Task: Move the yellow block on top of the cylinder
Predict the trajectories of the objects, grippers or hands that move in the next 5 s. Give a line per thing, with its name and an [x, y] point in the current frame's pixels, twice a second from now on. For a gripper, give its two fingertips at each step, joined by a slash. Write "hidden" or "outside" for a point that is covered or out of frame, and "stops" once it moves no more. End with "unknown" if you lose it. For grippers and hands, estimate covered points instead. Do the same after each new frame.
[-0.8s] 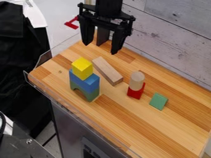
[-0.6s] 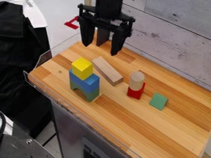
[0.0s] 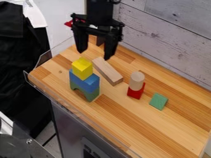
yellow block: [82, 68] [82, 68] [82, 68] [82, 68] [106, 53] [124, 54] [133, 63] [136, 66] [138, 69] [139, 71] [139, 71]
black robot gripper: [81, 52]/[106, 60] [69, 55]/[94, 63] [68, 65]/[93, 73] [72, 65]/[90, 71] [98, 50]/[115, 57] [116, 51]/[133, 58] [124, 60]/[141, 67] [127, 63]/[145, 70] [128, 68]/[148, 75] [125, 57]/[151, 64] [110, 35]/[140, 42]

